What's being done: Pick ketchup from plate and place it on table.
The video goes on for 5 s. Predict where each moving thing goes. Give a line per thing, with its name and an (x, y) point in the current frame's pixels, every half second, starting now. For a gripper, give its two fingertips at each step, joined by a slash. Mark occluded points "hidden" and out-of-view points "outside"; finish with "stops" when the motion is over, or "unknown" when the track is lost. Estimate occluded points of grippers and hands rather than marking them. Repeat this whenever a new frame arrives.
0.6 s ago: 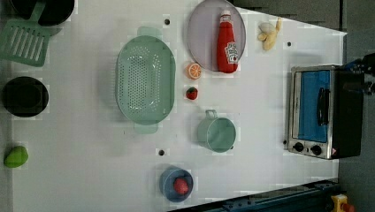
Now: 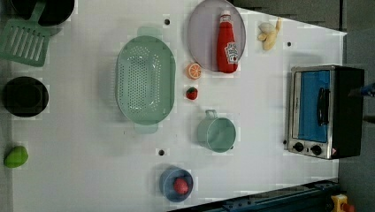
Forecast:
red ketchup bottle: (227, 44) (227, 44) (227, 44) (227, 44) (227, 44) (227, 44) (227, 45) (227, 43) (242, 40) (288, 28) (304, 62)
black robot gripper: (350, 93)/(363, 118) (301, 87)/(318, 107) (269, 77)/(288, 92) (250, 64)/(269, 74) (232, 51)/(251, 57) (218, 46)/(239, 50) (213, 45)/(235, 48) (214, 44)/(232, 46) (229, 39)/(245, 42) (272, 24)/(286, 29) (287, 59)/(300, 62)

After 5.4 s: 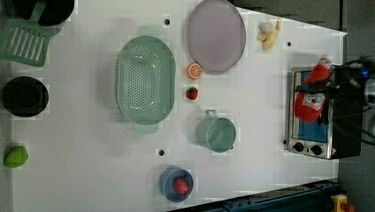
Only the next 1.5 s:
red ketchup bottle: (312, 92) (289, 102) (266, 112) (245, 121)
black robot gripper: (295, 88)/(307, 91) (279, 95)/(293, 99) (263, 101)/(278, 107) (249, 107)/(265, 114)

